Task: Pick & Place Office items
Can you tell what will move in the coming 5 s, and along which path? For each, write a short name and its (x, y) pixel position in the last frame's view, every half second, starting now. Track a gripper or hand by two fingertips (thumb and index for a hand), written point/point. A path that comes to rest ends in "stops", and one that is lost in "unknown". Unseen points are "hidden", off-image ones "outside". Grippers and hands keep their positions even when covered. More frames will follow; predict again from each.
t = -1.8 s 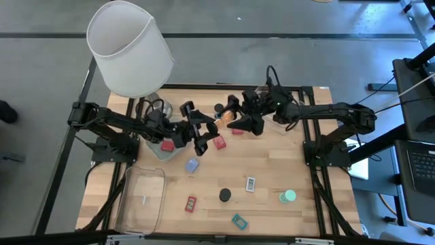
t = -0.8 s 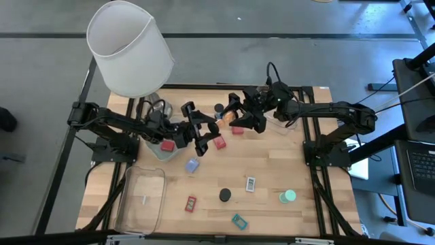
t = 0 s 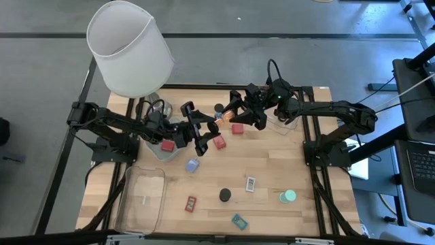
orange bottle with black cap: (221, 120) (220, 120) (219, 120) (218, 113) (222, 100) (252, 88) (275, 100) (274, 107) stops
robot's left gripper: (216, 120)/(220, 132) (216, 119)/(220, 132) (216, 115)/(221, 130) (216, 112)/(221, 128) (212, 101)/(220, 115) (190, 84)/(203, 92) (192, 89)/(204, 96) (193, 92)/(205, 100) (193, 91)/(204, 98) (193, 91)/(204, 99) (189, 90)/(201, 97)
robot's right gripper: (229, 120)/(222, 113) (229, 120)/(222, 113) (228, 120)/(222, 113) (227, 115)/(221, 108) (226, 102)/(224, 98) (257, 89)/(263, 85) (279, 100)/(287, 96) (278, 105)/(285, 101) (275, 108)/(282, 103) (274, 107)/(282, 102) (275, 104)/(285, 97)

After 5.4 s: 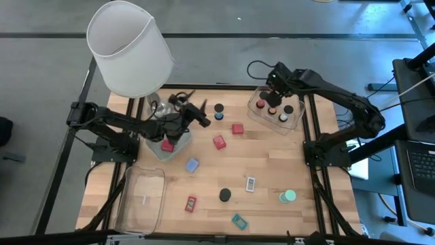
blue bottle with black cap: (219, 112) (219, 112) (219, 112) (219, 112) (219, 112) (219, 112) (219, 112) (219, 112) (219, 112) (220, 109) (231, 103)
robot's left gripper: (197, 91)/(207, 100) (213, 101)/(219, 112) (217, 101)/(223, 114) (219, 103)/(225, 116) (202, 104)/(210, 116) (184, 110)/(194, 120) stops
robot's right gripper: (275, 95)/(284, 88) (274, 93)/(284, 85) (273, 93)/(282, 84) (266, 92)/(274, 83) (236, 99)/(240, 88) (219, 109)/(221, 98) (214, 115)/(215, 103) (215, 116)/(217, 104) (215, 114)/(218, 103) (215, 112)/(218, 106) (227, 102)/(230, 94)

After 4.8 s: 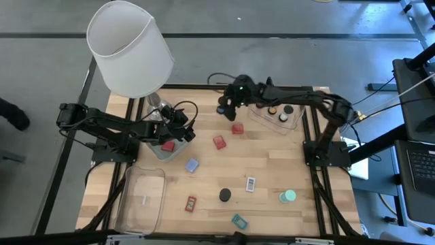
blue bottle with black cap: (222, 105) (245, 101) (259, 101) (260, 104) (259, 108) stops
human hand: outside outside (424, 238)/(428, 230) (418, 237)/(423, 229) (411, 235)/(417, 228) outside outside (417, 233)/(423, 227) (419, 235)/(426, 229) (416, 237)/(423, 232) (414, 236)/(420, 231)
robot's right gripper: (218, 106)/(221, 99) (241, 103)/(244, 95) (259, 103)/(265, 97) (258, 105)/(264, 100) (254, 107)/(260, 102) (253, 107)/(261, 102) (255, 100)/(263, 94) (257, 112)/(262, 105) (258, 139)/(258, 132) (255, 150)/(255, 144) (265, 176)/(267, 173)

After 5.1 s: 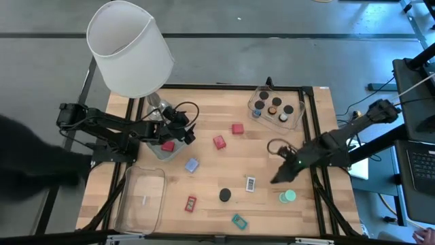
mint green bottle: (287, 197) (287, 197) (287, 197) (287, 197) (287, 197) (287, 197) (288, 197) (285, 193) (279, 186) hidden hidden
robot's right gripper: (271, 183)/(274, 179) (279, 181)/(286, 177) (261, 172)/(264, 162) (262, 169)/(263, 155) (277, 197)/(277, 183) (286, 205)/(283, 190) (290, 203)/(288, 189) (290, 201)/(289, 192) (279, 175)/(283, 167) (273, 135)/(278, 127) (270, 117)/(274, 109)

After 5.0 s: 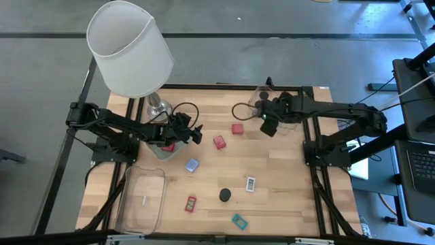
robot's right gripper: (270, 117)/(274, 109) (269, 115)/(274, 108) (269, 117)/(274, 110) (265, 118)/(271, 111) (265, 118)/(271, 110) (269, 111)/(277, 101) (243, 146)/(245, 134) (233, 188)/(230, 171) (221, 206)/(216, 190) (219, 203)/(215, 187) (221, 198)/(220, 182)

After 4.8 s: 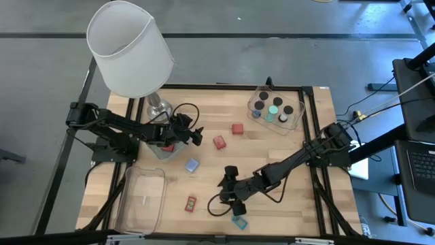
dark bottle with black cap: (225, 195) (225, 193) (244, 166) (263, 139) (281, 127) (292, 122) (287, 122) (285, 122) stops
robot's right gripper: (220, 201)/(218, 186) (221, 197)/(220, 184) (220, 195)/(221, 185) (248, 146)/(253, 137) (286, 120)/(295, 115) (288, 117)/(297, 114) (283, 119)/(292, 116) (282, 118)/(290, 116) (282, 118)/(291, 116) (280, 117)/(289, 115) (276, 119)/(287, 114)

